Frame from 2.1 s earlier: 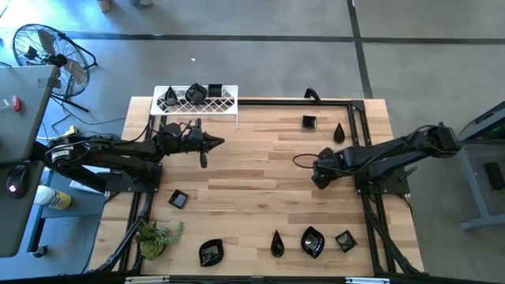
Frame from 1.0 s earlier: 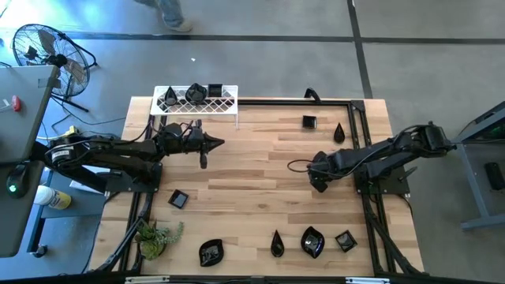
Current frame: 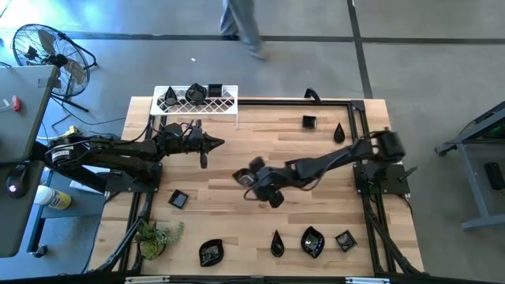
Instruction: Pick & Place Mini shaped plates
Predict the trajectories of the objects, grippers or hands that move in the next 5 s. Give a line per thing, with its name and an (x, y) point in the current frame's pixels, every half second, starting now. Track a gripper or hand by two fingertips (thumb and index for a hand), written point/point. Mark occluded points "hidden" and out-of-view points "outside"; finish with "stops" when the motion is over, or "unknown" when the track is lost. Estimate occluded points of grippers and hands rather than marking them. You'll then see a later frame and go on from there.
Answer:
black leaf-shaped plate: (245, 177) (232, 179) (231, 178) (231, 178) (231, 178) (231, 178) (231, 178) (231, 178) (231, 178) (232, 180) (232, 175)
hand on the right: outside outside outside (430, 25)/(426, 34) (486, 92)/(480, 100) (503, 181)/(500, 192) outside outside outside outside outside
robot's left gripper: (225, 142)/(225, 142) (225, 142)/(225, 142) (224, 146)/(224, 146) (223, 149)/(223, 149) (222, 154)/(222, 155) (219, 159)/(220, 163) (233, 165)/(234, 168) (233, 166)/(234, 170) (232, 167)/(232, 171) stops
robot's right gripper: (251, 185)/(251, 185) (243, 185)/(242, 184) (243, 176)/(241, 171) (255, 159)/(255, 157) (273, 149)/(273, 149) stops

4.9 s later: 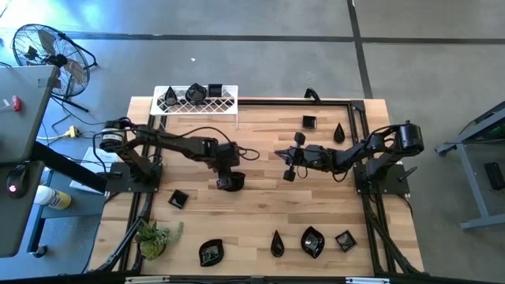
black leaf-shaped plate: (234, 181) (225, 149) (217, 118) (196, 89) stops
robot's left gripper: (231, 172)/(231, 173) (229, 158)/(229, 158) (209, 110)/(209, 110) (187, 89)/(187, 89) (186, 90)/(186, 90) (184, 90)/(187, 90) (181, 89)/(184, 89) (186, 95)/(187, 95) (198, 99)/(199, 100) (213, 117)/(213, 118) (219, 137)/(219, 138)
robot's right gripper: (275, 153)/(275, 152) (275, 153)/(275, 153) (275, 153)/(275, 153) (274, 155)/(274, 155) (274, 155)/(274, 155) (274, 156)/(274, 155) (274, 156)/(274, 155) (273, 156)/(274, 156) (273, 157)/(274, 156) (273, 151)/(273, 151) (295, 148)/(299, 143)

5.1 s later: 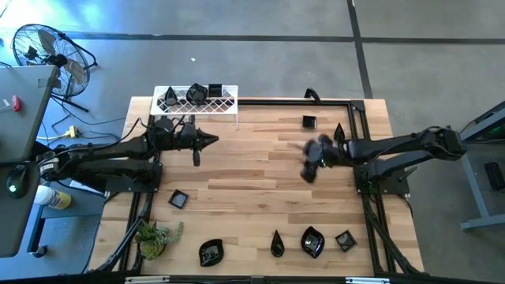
black square plate: (346, 241) (346, 241) (346, 241) (346, 241) (326, 228) (307, 215) (260, 157) (249, 159) (245, 158) (245, 155) (245, 160)
robot's right gripper: (300, 162)/(303, 156) (329, 218)/(330, 211) (335, 236)/(333, 229) (342, 239)/(340, 235) (340, 236)/(340, 236) (309, 209)/(309, 209) (265, 156)/(265, 156) (254, 156)/(254, 156) (250, 156)/(250, 155) (250, 154)/(250, 154) (252, 159)/(252, 159)

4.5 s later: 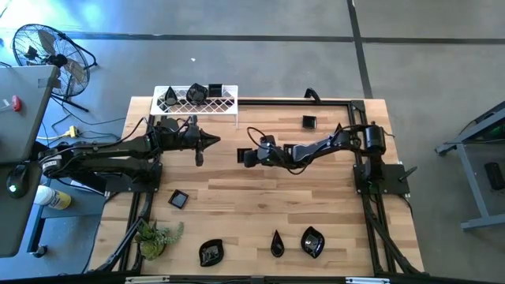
black square plate: (245, 155) (245, 160) (245, 163) (245, 163) (245, 163) hidden hidden hidden hidden (226, 123) (215, 93)
robot's left gripper: (221, 139)/(221, 139) (221, 139)/(221, 140) (221, 146)/(221, 147) (231, 160)/(231, 161) (240, 164)/(241, 166) (248, 168)/(249, 172) (247, 168)/(249, 172) (246, 169)/(247, 171) (245, 164)/(245, 164) (224, 123)/(224, 123) (215, 95)/(215, 95)
robot's right gripper: (250, 154)/(250, 154) (252, 159)/(252, 159) (248, 151)/(251, 149) (271, 147)/(272, 146) (283, 152)/(283, 152) (284, 156)/(284, 156) stops

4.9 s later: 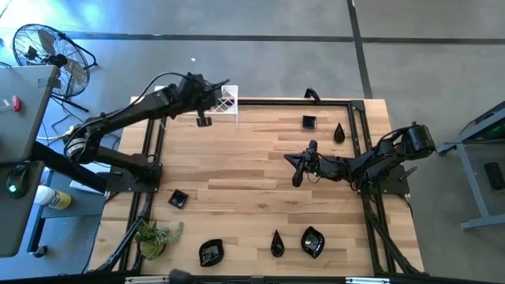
hand on the left: outside outside (176, 274)/(169, 267) (176, 276)/(170, 269) (178, 277)/(172, 270) (178, 276)/(172, 269) (178, 269)/(174, 263) (185, 268)/(180, 262) (189, 270)/(186, 263) stops
robot's left gripper: (214, 98)/(214, 98) (213, 94)/(213, 94) (214, 92)/(214, 95) (214, 88)/(215, 92) (216, 94)/(216, 94) (217, 95)/(217, 95) (216, 85)/(216, 85) (220, 91)/(220, 91) (226, 93)/(226, 93) (220, 88)/(220, 88) (222, 90)/(222, 90)

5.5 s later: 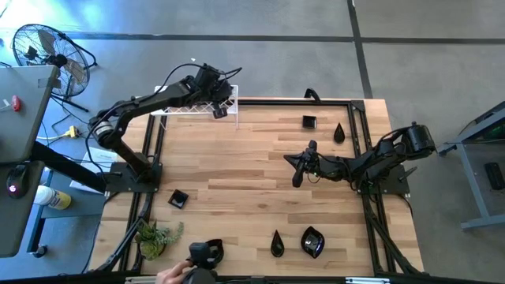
hand on the left: (193, 269)/(189, 263) (191, 272)/(188, 265) (190, 274)/(188, 267) (195, 272)/(195, 265) (199, 279)/(199, 271) outside outside outside outside outside outside
robot's left gripper: (227, 93)/(227, 93) (220, 90)/(220, 90) (225, 95)/(225, 95) (232, 91)/(232, 91) (235, 91)/(235, 91) (241, 111)/(241, 111) (235, 137)/(235, 137) (235, 140)/(235, 140) (235, 143)/(235, 143) stops
robot's right gripper: (284, 157)/(284, 157) (284, 157)/(284, 157) (284, 157)/(284, 157) (284, 157)/(284, 157) (284, 157)/(284, 157) (284, 160)/(284, 160) (286, 194)/(287, 192) (279, 227)/(278, 223) (277, 230)/(276, 225) (276, 235)/(276, 231) (276, 235)/(276, 234)

